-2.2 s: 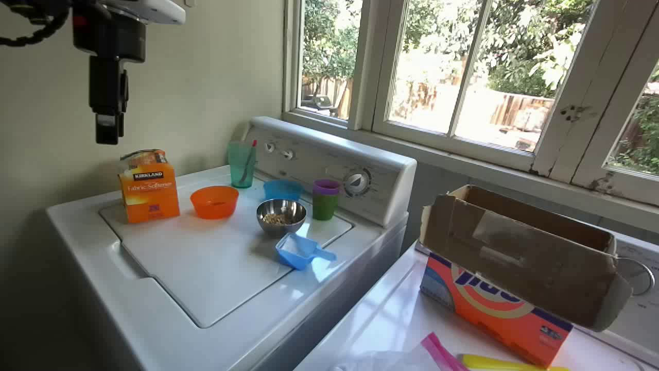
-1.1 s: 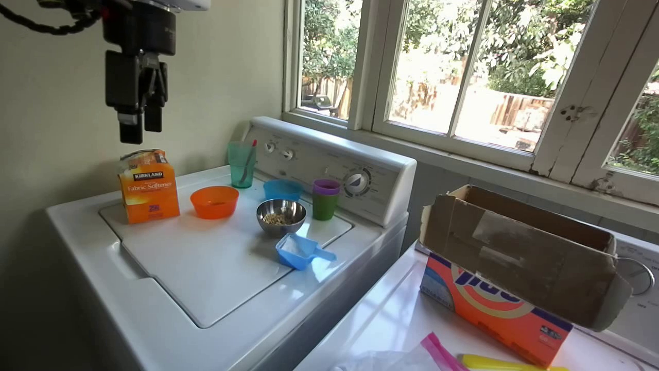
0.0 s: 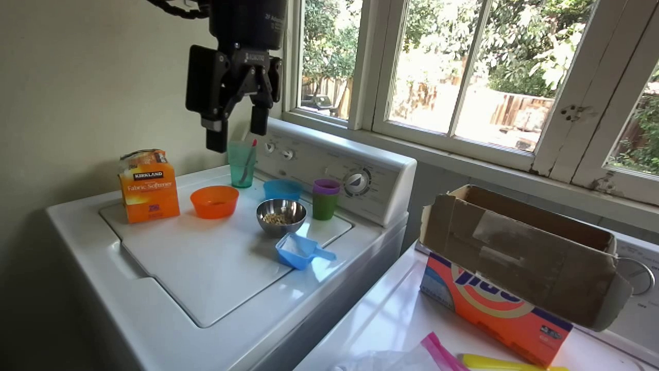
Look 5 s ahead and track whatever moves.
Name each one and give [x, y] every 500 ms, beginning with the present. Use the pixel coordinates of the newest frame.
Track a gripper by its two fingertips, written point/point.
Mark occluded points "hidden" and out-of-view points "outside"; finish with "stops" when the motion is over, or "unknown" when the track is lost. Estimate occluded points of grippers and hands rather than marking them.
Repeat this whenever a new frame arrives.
clear Ziploc bag of powder: [396, 368] [396, 368] [396, 368] [396, 368] [396, 368] [396, 368] [396, 368] [396, 368] [397, 367] [416, 357] [444, 329]
gripper: [219, 153]/[257, 137] [268, 197]/[316, 177] [344, 253]/[386, 229] [367, 272]/[405, 248] [398, 340]/[431, 294] outside/[440, 326] outside/[461, 362] outside outside outside [485, 357]/[486, 356]

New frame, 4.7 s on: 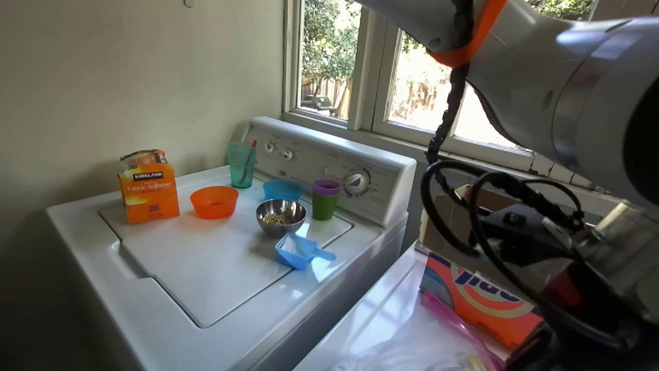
clear Ziploc bag of powder: [425, 351] [453, 318] [477, 273] [506, 219] [523, 145] [532, 110] [550, 104] [568, 102] [572, 106] [572, 113] [566, 127]
gripper: outside [488, 315]/[489, 314] [496, 220]/[496, 219] [521, 158]/[522, 157] [563, 50]/[564, 50] outside outside [628, 6]/[629, 5] [623, 32]/[624, 31] [610, 50]/[611, 49] [603, 60]/[605, 60]

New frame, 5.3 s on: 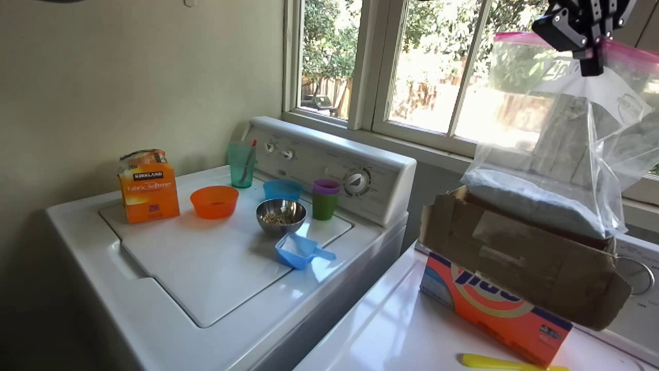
clear Ziploc bag of powder: [562, 136] [557, 158] [551, 179] [543, 201] [532, 220] [522, 225] [516, 232] [514, 240] [513, 246] [516, 243] [518, 240]
gripper: [597, 74]/[599, 74] [590, 92]/[592, 91] [577, 112]/[578, 112] [552, 154]/[553, 154] [540, 179]/[541, 179] [523, 179]/[523, 179] [520, 187]/[521, 186] [511, 237]/[511, 237] [510, 223]/[510, 223] [506, 213]/[512, 209] [510, 189]/[530, 176]

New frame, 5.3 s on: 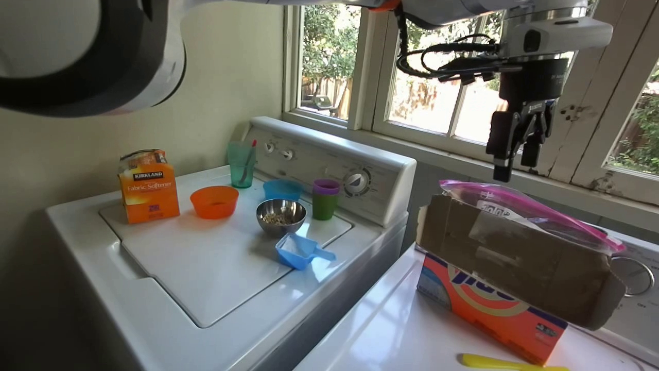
gripper: [505, 182]/[529, 168] [507, 185]/[524, 175] [509, 185]/[519, 179] [508, 184]/[519, 179] [515, 183]/[516, 183] [518, 193]/[518, 193] [515, 191]/[516, 191] [507, 202]/[507, 202] [510, 189]/[510, 189] [522, 165]/[522, 165] [524, 166]/[525, 166]

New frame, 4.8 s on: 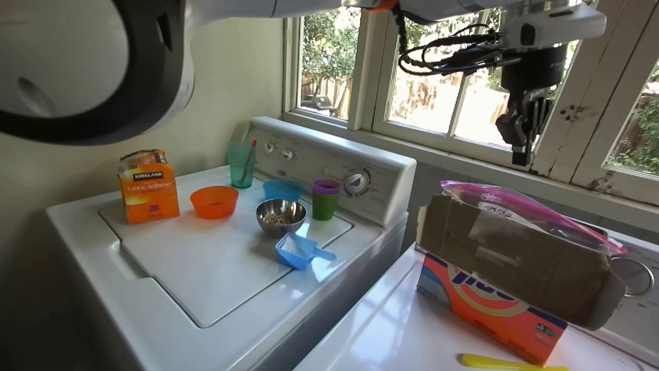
gripper: [522, 165]/[522, 165] [523, 173]/[523, 172] [517, 189]/[517, 189] [504, 200]/[504, 200] [495, 202]/[496, 202] [490, 215]/[490, 214] [500, 209]/[500, 209] [501, 209]/[503, 208] [499, 211]/[501, 210] [491, 213]/[507, 205] [487, 210]/[512, 198]

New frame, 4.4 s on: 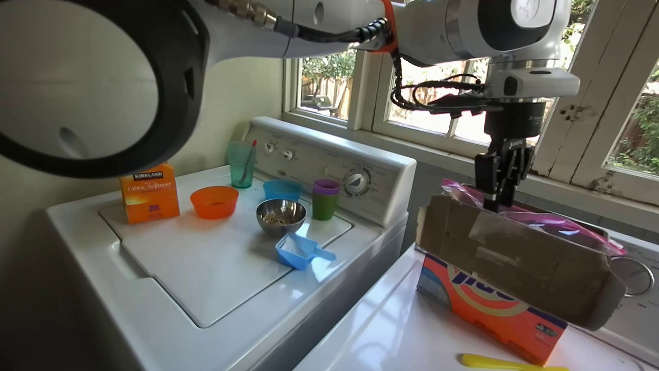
gripper: [492, 214]/[506, 207] [487, 210]/[512, 198] [487, 210]/[512, 198] [495, 196]/[511, 188] [504, 191]/[505, 191] [503, 201]/[503, 201] [507, 208]/[507, 208] [504, 197]/[504, 197] [503, 205]/[503, 204] [509, 216]/[510, 215] [513, 221]/[513, 221]

